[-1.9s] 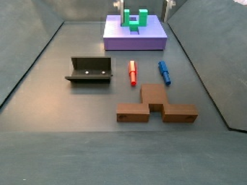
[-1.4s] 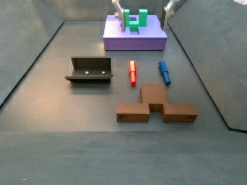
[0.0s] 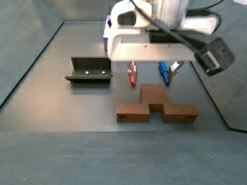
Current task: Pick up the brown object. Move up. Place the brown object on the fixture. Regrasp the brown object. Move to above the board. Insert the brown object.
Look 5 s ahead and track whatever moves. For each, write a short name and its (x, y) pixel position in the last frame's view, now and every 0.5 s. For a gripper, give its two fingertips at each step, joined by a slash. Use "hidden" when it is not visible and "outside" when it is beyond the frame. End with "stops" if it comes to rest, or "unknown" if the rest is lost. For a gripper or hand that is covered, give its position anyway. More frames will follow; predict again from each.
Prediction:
brown T-shaped block: (156, 104) (156, 104) (156, 104) (156, 104) (155, 104) (152, 102) (152, 103) (156, 103) (156, 94) (156, 88) (148, 79)
gripper: (135, 80)/(167, 80) (135, 89)/(166, 89) (136, 95)/(166, 95) (135, 92)/(165, 93) (142, 91)/(155, 91) (141, 90)/(154, 90) (140, 91)/(154, 91) (142, 89)/(156, 90) (144, 77)/(158, 77) (143, 77)/(158, 77) (137, 65)/(152, 66)

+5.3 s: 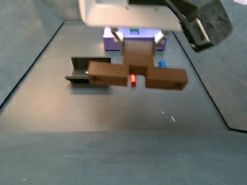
brown T-shaped block: (138, 67) (118, 51) (106, 43) (100, 40) (94, 40) (93, 49) (91, 59) (90, 65) (89, 65) (89, 64) (90, 63)
gripper: (128, 52)/(144, 53) (113, 29)/(130, 32) (106, 24)/(121, 28) (99, 21)/(114, 23) (94, 19)/(108, 23) (88, 26)/(102, 28) (87, 37)/(100, 40) (88, 44)/(100, 47) (86, 45)/(98, 47) (79, 45)/(101, 49) (73, 29)/(101, 33)

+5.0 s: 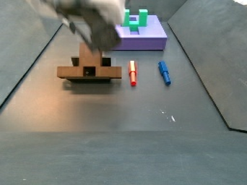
gripper: (73, 29)/(101, 33) (64, 13)/(94, 16) (60, 23)/(91, 23) (62, 32)/(93, 28) (66, 34)/(92, 27) (68, 34)/(95, 31) (72, 41)/(100, 41) (76, 52)/(103, 53) (76, 53)/(103, 55) (81, 55)/(99, 56) (84, 55)/(96, 56)

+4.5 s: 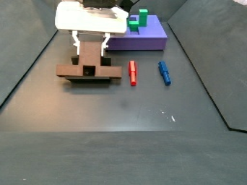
brown T-shaped block: (89, 62) (90, 62) (89, 57) (85, 37) (80, 16) hidden hidden hidden hidden hidden hidden
gripper: (81, 55)/(99, 56) (84, 55)/(96, 56) (85, 55)/(97, 56) (84, 54)/(96, 55) (75, 13)/(90, 14) outside outside outside outside outside outside

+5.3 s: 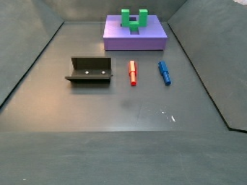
brown T-shaped block: hidden hidden hidden hidden hidden (133, 0) (133, 1) (134, 4) (135, 9) (135, 13) (136, 18)
gripper: outside outside outside outside outside outside outside outside outside (132, 5)/(133, 8) (134, 7)/(135, 10)

